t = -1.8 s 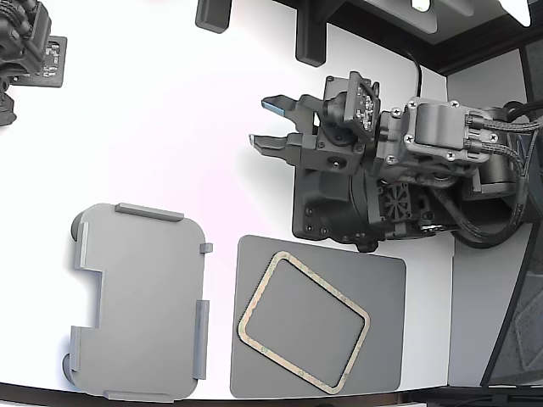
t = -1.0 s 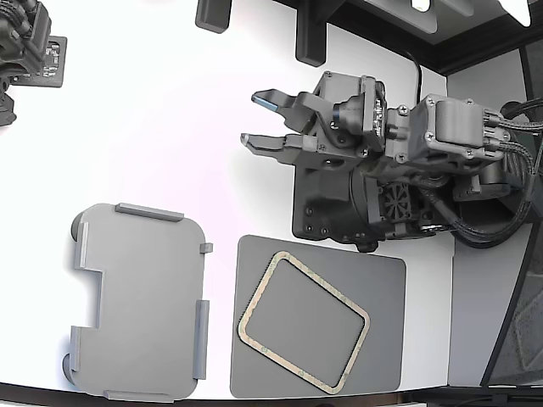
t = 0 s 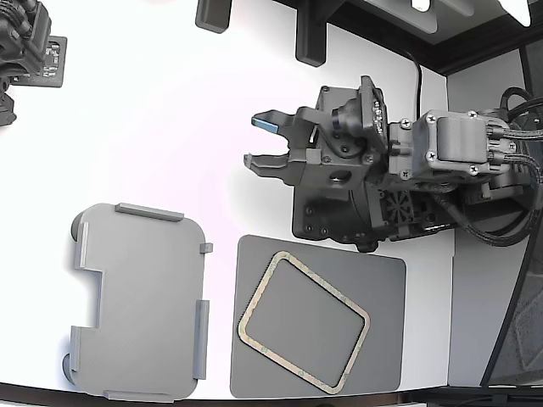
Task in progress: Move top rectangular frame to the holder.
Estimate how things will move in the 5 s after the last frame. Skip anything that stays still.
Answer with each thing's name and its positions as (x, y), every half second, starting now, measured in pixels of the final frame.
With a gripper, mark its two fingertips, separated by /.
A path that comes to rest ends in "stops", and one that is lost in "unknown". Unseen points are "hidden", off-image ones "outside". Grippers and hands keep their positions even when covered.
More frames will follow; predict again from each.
robot gripper: (252, 120)/(245, 160) (262, 146)/(255, 188) (270, 183)/(263, 224) (282, 231)/(275, 272) (294, 270)/(286, 310) (303, 289)/(295, 326) (316, 287)/(307, 323) (324, 280)/(313, 314) (321, 272)/(307, 305) (316, 263)/(301, 296) (313, 262)/(299, 292)

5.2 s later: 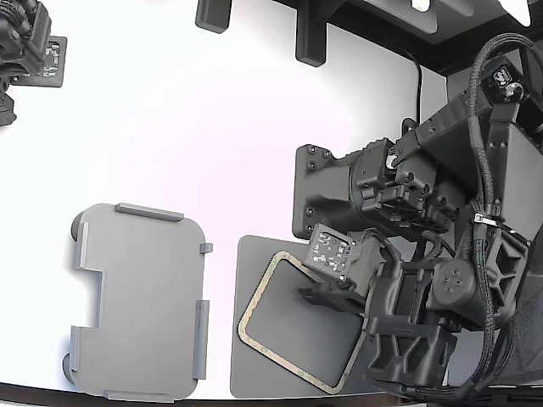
beige rectangular frame: (305, 323) (305, 323) (305, 323) (304, 324) (304, 324) (272, 325) (218, 326) (165, 326) (157, 309) (147, 300) (143, 303)
robot gripper: (311, 261)/(298, 291) (305, 264)/(294, 283) (304, 265)/(294, 280) (302, 265)/(294, 277) (300, 265)/(294, 275) (279, 269)/(274, 277) (244, 277)/(241, 283) (209, 284)/(207, 288) (204, 272)/(201, 276) (194, 261)/(192, 265) (190, 265)/(187, 270)

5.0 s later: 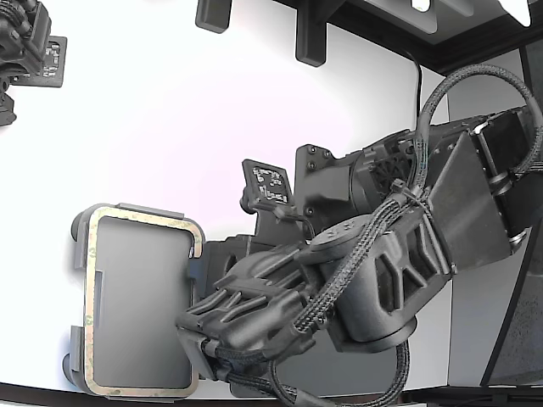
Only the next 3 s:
robot gripper: (190, 265)/(187, 270) (189, 267)/(187, 271) (189, 266)/(187, 271) (190, 262)/(183, 268) (235, 196)/(219, 217) (283, 105)/(274, 143) (261, 108)/(253, 147)

